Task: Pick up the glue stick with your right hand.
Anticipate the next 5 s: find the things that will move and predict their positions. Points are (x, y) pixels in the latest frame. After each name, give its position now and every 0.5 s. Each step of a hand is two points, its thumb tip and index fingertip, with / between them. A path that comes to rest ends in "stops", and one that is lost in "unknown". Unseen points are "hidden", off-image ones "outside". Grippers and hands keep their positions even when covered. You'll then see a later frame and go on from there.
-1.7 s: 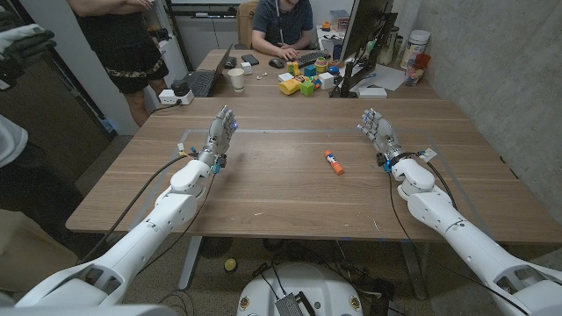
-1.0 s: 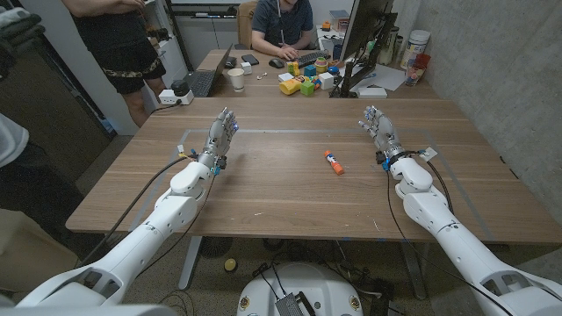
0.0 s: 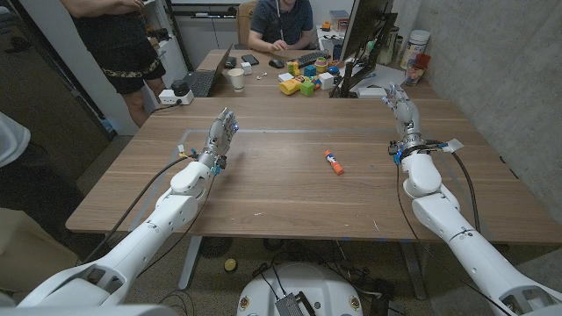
right robot hand: (391, 86)/(392, 83) (396, 80)/(399, 74) (400, 75)/(407, 64) (390, 80)/(401, 66) (376, 87)/(391, 71) (363, 95)/(381, 78) (354, 107)/(370, 89) (344, 119)/(358, 99) (332, 129)/(344, 108) (327, 136)/(336, 115) (326, 144)/(333, 123)

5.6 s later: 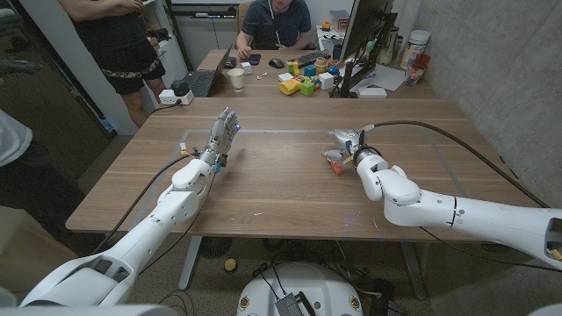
orange glue stick: (334, 162) (334, 162) (334, 162) (334, 162) (334, 162) (334, 162) (333, 160) (333, 155) (334, 148) (336, 138) (338, 128)
right robot hand: (324, 154)/(330, 133) (327, 158)/(328, 142) (329, 161)/(329, 149) (331, 162)/(331, 153) (331, 166)/(333, 154) (330, 167)/(333, 154) (330, 164)/(332, 153) (330, 159)/(332, 149) (330, 152)/(333, 142) (332, 142)/(335, 133) (333, 132)/(336, 123)

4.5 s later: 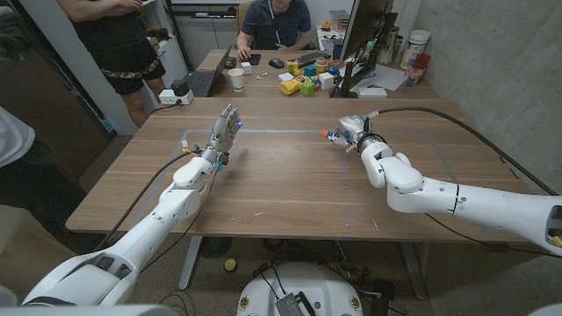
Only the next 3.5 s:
orange glue stick: (336, 138) (338, 128) (339, 116) (342, 101) (345, 90) (346, 84) stops
right robot hand: (332, 142)/(335, 133) (333, 132)/(336, 123) (336, 119)/(339, 110) (341, 106)/(343, 95) (343, 96)/(347, 84) (343, 89)/(349, 78) stops

